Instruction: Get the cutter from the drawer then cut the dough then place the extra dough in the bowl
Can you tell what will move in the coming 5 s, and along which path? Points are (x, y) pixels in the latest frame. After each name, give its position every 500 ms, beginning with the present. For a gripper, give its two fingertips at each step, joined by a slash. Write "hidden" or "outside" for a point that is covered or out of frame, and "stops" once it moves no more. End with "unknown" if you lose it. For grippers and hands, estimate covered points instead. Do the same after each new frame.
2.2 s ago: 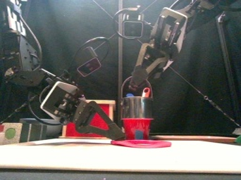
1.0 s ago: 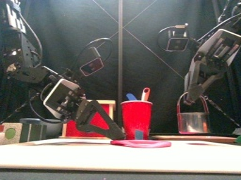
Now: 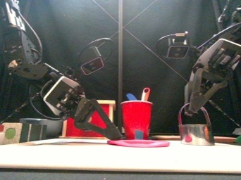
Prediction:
pink dough ring: (139, 143) (137, 140) (134, 136) (129, 139) (125, 142) stops
robot's left gripper: (121, 135)/(120, 135) (122, 124)/(121, 123) (123, 118)/(121, 115) (122, 100)/(122, 91) (113, 115)/(118, 107) (116, 114)/(118, 107) (115, 113)/(113, 106) (111, 116)/(113, 113) (115, 125)/(120, 121) (117, 135)/(122, 134) (116, 134)/(123, 133)
robot's right gripper: (193, 104)/(185, 111) (189, 92)/(178, 105) (183, 87)/(173, 100) (182, 87)/(172, 100) (182, 87)/(172, 100) (181, 89)/(171, 100) (183, 91)/(173, 102) (186, 94)/(175, 105) (190, 99)/(179, 109) (192, 101)/(181, 110) (195, 103)/(183, 112)

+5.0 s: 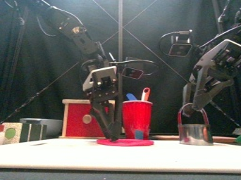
pink dough ring: (125, 142) (125, 142) (125, 142) (125, 142) (124, 142) (124, 142) (119, 123) (109, 94) (85, 78) (60, 87) (50, 107)
robot's left gripper: (116, 134)/(123, 133) (116, 137)/(122, 137) (115, 139)/(121, 139) (114, 139)/(119, 140) (114, 139)/(119, 140) (115, 140)/(119, 141) (119, 106)/(122, 102) (114, 73)/(116, 67) (85, 67)/(87, 62) (57, 71)/(60, 67) (51, 96)/(54, 94)
robot's right gripper: (195, 103)/(183, 112) (194, 103)/(183, 113) (197, 104)/(186, 114) (194, 97)/(184, 108) (194, 97)/(184, 108) (196, 98)/(185, 109) (196, 98)/(185, 109) (196, 98)/(185, 109) (196, 98)/(185, 109) (194, 96)/(183, 107) (193, 96)/(183, 107)

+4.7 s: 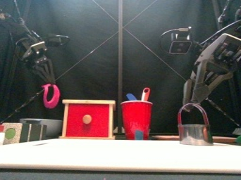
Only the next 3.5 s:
pink dough ring: (51, 96) (49, 115) (48, 119) (46, 124) hidden hidden hidden hidden
robot's left gripper: (52, 84)/(55, 81) (51, 103)/(54, 101) (50, 110)/(54, 109) (46, 112)/(51, 111) (54, 100)/(61, 94) (68, 78)/(67, 69) (68, 64)/(61, 52) (72, 71)/(63, 59)
robot's right gripper: (193, 96)/(183, 107) (193, 96)/(183, 107) (193, 96)/(183, 107) (193, 96)/(184, 107) (192, 94)/(182, 106) (173, 69)/(164, 82) (170, 58)/(162, 71) (167, 57)/(161, 70)

